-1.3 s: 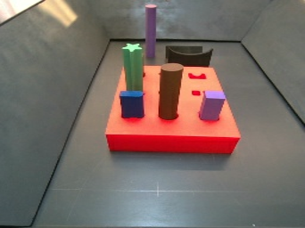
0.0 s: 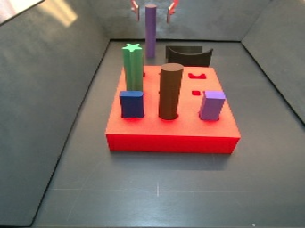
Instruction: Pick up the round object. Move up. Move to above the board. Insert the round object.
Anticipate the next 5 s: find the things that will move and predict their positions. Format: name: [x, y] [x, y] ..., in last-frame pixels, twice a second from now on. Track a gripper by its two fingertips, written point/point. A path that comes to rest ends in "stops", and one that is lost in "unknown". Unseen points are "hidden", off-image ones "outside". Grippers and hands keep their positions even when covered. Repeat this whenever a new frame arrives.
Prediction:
purple cylindrical peg: [151, 32] [153, 31] [152, 31] [152, 26] [154, 14] [157, 5] [151, 5] [149, 7] [148, 9] [148, 10] [161, 10]
gripper: [167, 22]/[141, 21] [160, 20]/[148, 20] [160, 21]/[147, 21] [159, 17]/[147, 17] outside outside outside outside outside outside outside

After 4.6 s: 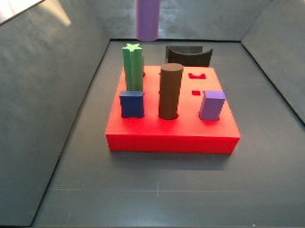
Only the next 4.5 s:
purple cylindrical peg: [148, 10] [164, 10] [181, 10] [186, 18] [176, 36] [173, 49] [173, 52] [172, 55] [172, 56] [172, 70]
gripper: outside outside outside outside [191, 15]/[170, 14] [185, 40]/[164, 40] [187, 39]/[167, 39] [185, 41]/[165, 41] [184, 42]/[164, 42] [185, 59]/[166, 59]

